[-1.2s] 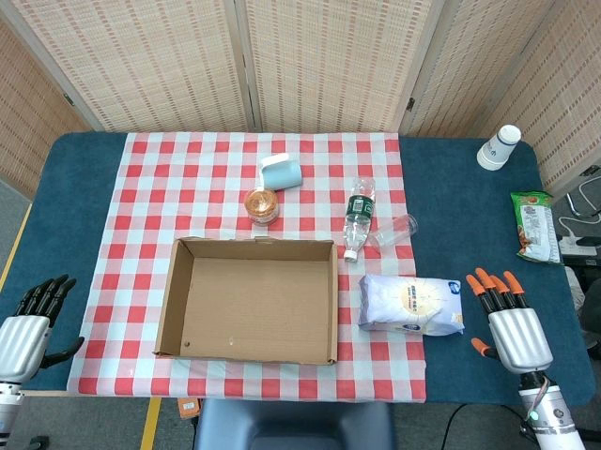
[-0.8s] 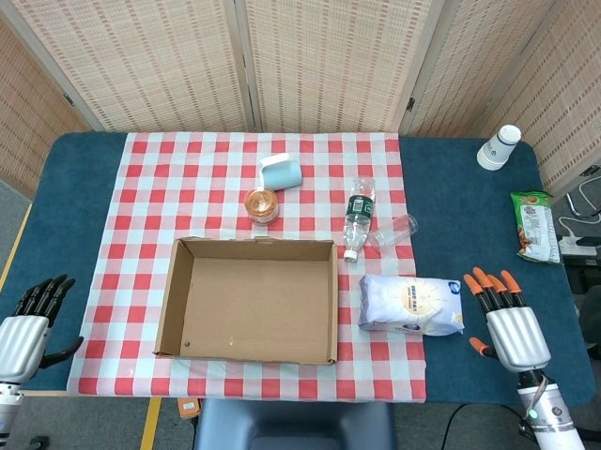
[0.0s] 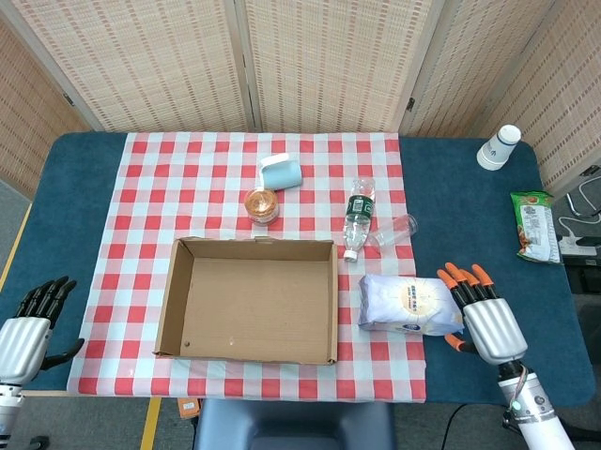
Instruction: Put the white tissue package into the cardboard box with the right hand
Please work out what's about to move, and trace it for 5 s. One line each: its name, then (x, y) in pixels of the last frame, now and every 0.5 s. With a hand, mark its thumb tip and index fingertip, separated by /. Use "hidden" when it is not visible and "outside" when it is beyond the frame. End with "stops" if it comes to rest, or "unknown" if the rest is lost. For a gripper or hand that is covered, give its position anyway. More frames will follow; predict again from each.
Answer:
white tissue package: (411, 305) (411, 305) (411, 305) (411, 305) (411, 305) (411, 306) (412, 302) (398, 287) (337, 281) (272, 284) (260, 292)
left robot hand with black fingers: (84, 339)/(76, 281) (80, 339)/(71, 281) (78, 338)/(69, 279) (78, 337)/(70, 278) (79, 337)/(70, 278) (78, 337)/(69, 278) (77, 336)/(67, 278) (76, 337)/(67, 278) (76, 337)/(67, 278) (74, 336)/(63, 277) (71, 335)/(57, 276)
right robot hand with orange fingertips: (446, 336)/(439, 271) (425, 336)/(417, 270) (416, 332)/(405, 268) (412, 330)/(399, 267) (409, 330)/(397, 268) (409, 329)/(397, 273) (409, 326)/(400, 277) (397, 317)/(380, 264) (341, 311)/(311, 258) (274, 311)/(245, 262) (259, 313)/(225, 258)

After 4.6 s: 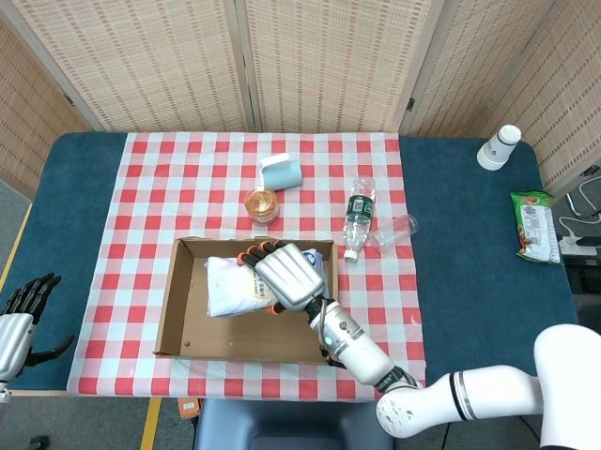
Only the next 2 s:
white tissue package: (267, 283) (258, 295) (258, 303) (264, 306) (264, 306)
right robot hand with orange fingertips: (269, 309)/(239, 261) (256, 314)/(222, 258) (253, 314)/(216, 252) (310, 305)/(279, 240) (386, 300)/(364, 233)

